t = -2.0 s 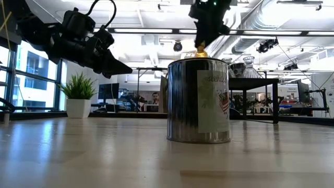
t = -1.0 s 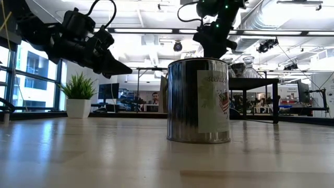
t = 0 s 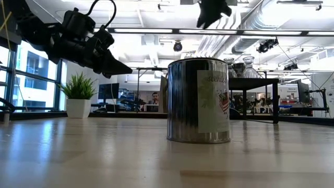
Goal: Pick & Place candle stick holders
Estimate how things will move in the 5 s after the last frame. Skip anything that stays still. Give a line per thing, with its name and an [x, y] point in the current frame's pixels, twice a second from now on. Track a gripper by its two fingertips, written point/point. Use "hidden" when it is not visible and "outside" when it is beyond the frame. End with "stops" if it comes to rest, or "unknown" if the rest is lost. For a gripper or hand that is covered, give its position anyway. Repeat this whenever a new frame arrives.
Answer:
silver scented candle tin: [198, 101] [198, 101] [198, 101] [193, 102] [187, 103] [184, 100] [179, 80] [179, 84] [181, 94] [183, 105] [177, 92]
robot's right gripper: [197, 29]/[202, 31] [197, 21]/[198, 25] [209, 25]/[199, 40] [226, 64]/[212, 69] [194, 77]/[194, 77] [180, 81]/[180, 81] [176, 45]/[176, 46] [177, 68]/[177, 68] [176, 77]/[176, 78] [180, 81]/[181, 83] [179, 79]/[179, 79]

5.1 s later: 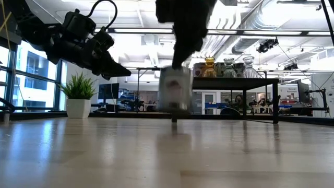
silver scented candle tin: [175, 90] [162, 48] [173, 56] [177, 62] [180, 72] [181, 72] stops
robot's left gripper: [131, 74]/[131, 73] [131, 74]/[131, 73] [131, 74]/[131, 73] [131, 74]/[131, 73] [131, 74]/[131, 73] [131, 74]/[131, 73] [131, 74]/[131, 73] [131, 74]/[131, 73] [131, 74]/[131, 74] [125, 80]/[124, 79] [108, 68]/[107, 67]
robot's right gripper: [174, 69]/[174, 69] [163, 27]/[163, 28] [172, 40]/[172, 40] [178, 47]/[178, 47] [178, 54]/[178, 54] [176, 54]/[176, 54] [177, 62]/[177, 62] [177, 62]/[177, 62] [180, 63]/[180, 63] [150, 38]/[150, 38] [169, 32]/[170, 32]

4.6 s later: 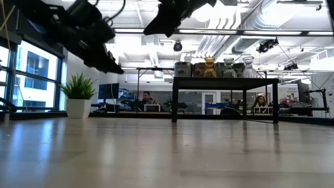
pink glass candlestick holder: hidden hidden hidden hidden hidden hidden hidden [118, 90] [177, 102] [185, 106] [185, 107]
robot's left gripper: [124, 73]/[123, 73] [97, 65]/[97, 64] [35, 49]/[33, 47] outside outside outside outside [131, 76]/[132, 71] [174, 93]/[175, 91] [175, 89]/[177, 87] [162, 63]/[162, 63]
robot's right gripper: [144, 32]/[144, 32] [185, 34]/[185, 34] [214, 42]/[214, 42] [219, 43]/[219, 43] [219, 42]/[219, 42] [219, 42]/[219, 42] [219, 42]/[219, 42] [219, 39]/[219, 39] [219, 40]/[219, 40] [219, 40]/[219, 40] [210, 47]/[210, 48]

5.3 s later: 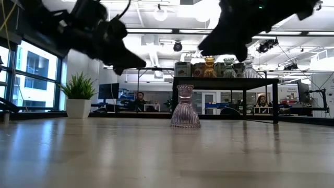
pink glass candlestick holder: [185, 107] [185, 107] [185, 107] [185, 107] [184, 107] [175, 81] [181, 71] [186, 66] [189, 68] stops
robot's left gripper: [147, 65]/[147, 64] [138, 75]/[138, 74] [137, 76]/[137, 75] [137, 76]/[137, 76] [137, 77]/[137, 76] [137, 77]/[137, 76] [137, 77]/[137, 76] [137, 77]/[137, 76] [137, 77]/[137, 76] [137, 77]/[137, 76] [133, 70]/[133, 70]
robot's right gripper: [199, 49]/[201, 53] [182, 59]/[191, 69] [181, 63]/[191, 73] [177, 80]/[188, 85] [171, 93]/[177, 95] [166, 67]/[171, 71] [172, 42]/[178, 45] [182, 61]/[187, 62] [181, 63]/[187, 65] [178, 60]/[185, 61] [182, 34]/[184, 36]

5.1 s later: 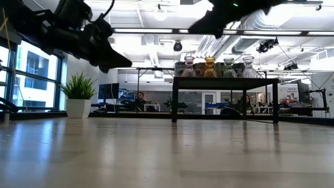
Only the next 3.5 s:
robot's left gripper: [132, 65]/[132, 65] [120, 59]/[120, 58] [99, 63]/[99, 62] [90, 56]/[90, 55] stops
robot's right gripper: [185, 31]/[186, 32] [228, 40]/[228, 40] [249, 47]/[249, 47] [253, 58]/[253, 58] stops

